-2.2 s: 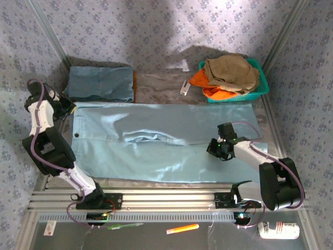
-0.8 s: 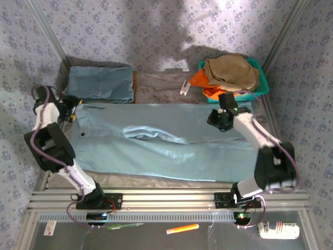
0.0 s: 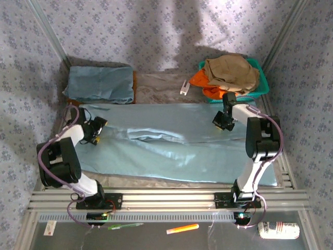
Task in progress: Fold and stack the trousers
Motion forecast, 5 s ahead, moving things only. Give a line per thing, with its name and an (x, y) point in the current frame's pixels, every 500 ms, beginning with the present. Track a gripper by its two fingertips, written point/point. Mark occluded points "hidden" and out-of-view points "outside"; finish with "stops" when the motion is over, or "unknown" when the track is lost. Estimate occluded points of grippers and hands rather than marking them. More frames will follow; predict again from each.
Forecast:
light blue trousers: (173, 142) (173, 142) (174, 142) (174, 142) (175, 141) (177, 138) stops
robot's left gripper: (99, 138)/(105, 124) (86, 145)/(96, 128) (91, 168)/(100, 152) (101, 174)/(106, 167) (106, 164)/(106, 164) (108, 146)/(108, 146) (113, 136)/(113, 136) (114, 130)/(114, 130) (114, 130)/(114, 130) (115, 136)/(115, 136) (111, 139)/(111, 139)
robot's right gripper: (218, 126)/(219, 126) (180, 120)/(186, 120) (175, 161)/(185, 156) (190, 154)/(193, 153) (200, 145)/(201, 145) (195, 140)/(201, 140) (184, 163)/(194, 159) (182, 169)/(191, 163) (189, 147)/(197, 144) (204, 141)/(216, 141) (233, 152)/(243, 165)

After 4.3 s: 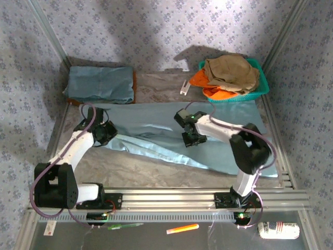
light blue trousers: (178, 136) (178, 136) (178, 136) (178, 136) (177, 135) (176, 135) (175, 136) (173, 132) (169, 126) stops
robot's left gripper: (115, 134)/(115, 134) (113, 137)/(113, 137) (110, 140)/(110, 140) (109, 139)/(109, 139) (109, 140)/(109, 140) (104, 143)/(104, 143) (99, 150)/(99, 150) (102, 119)/(102, 119) (108, 108)/(108, 108) (109, 105)/(109, 105) (100, 115)/(112, 106)
robot's right gripper: (191, 143)/(199, 141) (230, 154)/(243, 164) (232, 159)/(240, 173) (225, 166)/(231, 179) (227, 169)/(227, 169) (235, 159)/(235, 160) (242, 158)/(242, 158) (238, 121)/(238, 121) (228, 105)/(228, 105) (223, 102)/(223, 102) (222, 106)/(230, 108)

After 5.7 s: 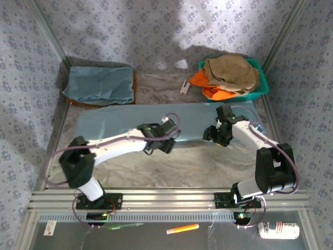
light blue trousers: (168, 124) (168, 123) (168, 123) (168, 123) (168, 123) (168, 123) (168, 123) (168, 123) (167, 127) (166, 130) (162, 134)
robot's left gripper: (153, 135)/(168, 143) (172, 132)/(182, 143) (176, 134)/(183, 142) (182, 136)/(182, 136) (178, 128)/(178, 128) (172, 134)/(179, 146) (172, 134)/(173, 136) (172, 131)/(172, 131) (170, 132)/(170, 133) (164, 146)/(164, 146) (159, 148)/(169, 157)
robot's right gripper: (206, 138)/(216, 142) (206, 134)/(208, 136) (207, 130)/(207, 130) (207, 125)/(208, 127) (206, 135)/(209, 137) (204, 141)/(205, 141) (197, 135)/(201, 136) (189, 134)/(192, 135) (185, 148)/(189, 149) (190, 150)/(194, 151) (217, 131)/(224, 135)

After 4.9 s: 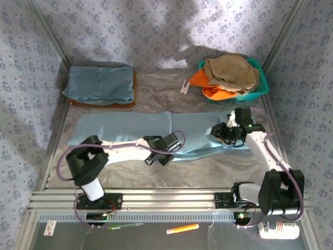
light blue trousers: (162, 134) (161, 134) (156, 136) stops
robot's left gripper: (160, 150)/(168, 157) (129, 124)/(142, 124) (111, 137)/(121, 131) (105, 141)/(114, 133) (106, 140)/(115, 133) (107, 140)/(116, 132) (110, 141)/(120, 133) stops
robot's right gripper: (211, 133)/(217, 137) (220, 137)/(228, 141) (228, 144)/(228, 144) (214, 138)/(223, 140) (217, 144)/(217, 144) (245, 108)/(246, 108) (245, 105)/(255, 109) (252, 141)/(252, 142) (245, 129)/(248, 134) (240, 126)/(245, 133) (244, 129)/(244, 129)

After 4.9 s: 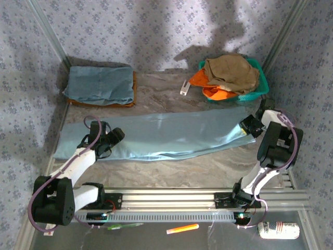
light blue trousers: (154, 135) (154, 135) (154, 136) (157, 136) (157, 136) (158, 138) (159, 140) (159, 141) (158, 141) (155, 143) (153, 144)
robot's left gripper: (111, 142)/(121, 134) (111, 142)/(121, 134) (111, 141)/(121, 134) (110, 141)/(120, 133) (111, 140)/(121, 133) (117, 145)/(125, 137) (112, 145)/(118, 135) (113, 136)/(121, 128) (142, 147)/(153, 141) (134, 149)/(144, 142) (131, 146)/(144, 141)
robot's right gripper: (243, 130)/(244, 130) (235, 134)/(239, 140) (236, 135)/(236, 135) (244, 135)/(244, 135) (237, 133)/(241, 136) (237, 141)/(237, 142) (241, 143)/(243, 146) (222, 127)/(227, 130) (204, 140)/(210, 143) (204, 141)/(210, 145) (230, 128)/(243, 136)

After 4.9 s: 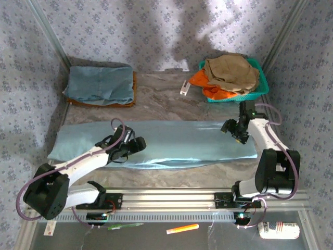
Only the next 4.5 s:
light blue trousers: (153, 144) (153, 144) (154, 145) (150, 144) (138, 144) (128, 145) (124, 145) stops
robot's left gripper: (130, 149)/(143, 144) (127, 143)/(141, 137) (113, 145)/(126, 137) (114, 147)/(126, 139) (112, 148)/(125, 140) (112, 148)/(125, 140) (112, 149)/(125, 141) (110, 150)/(124, 141) (122, 146)/(135, 140) (132, 148)/(141, 145)
robot's right gripper: (225, 131)/(237, 139) (243, 130)/(256, 142) (245, 136)/(245, 136) (236, 123)/(237, 124) (195, 127)/(196, 127) (162, 128)/(163, 128) (147, 130)/(147, 130) (128, 130)/(139, 133) (166, 120)/(178, 124) (189, 144)/(201, 147)

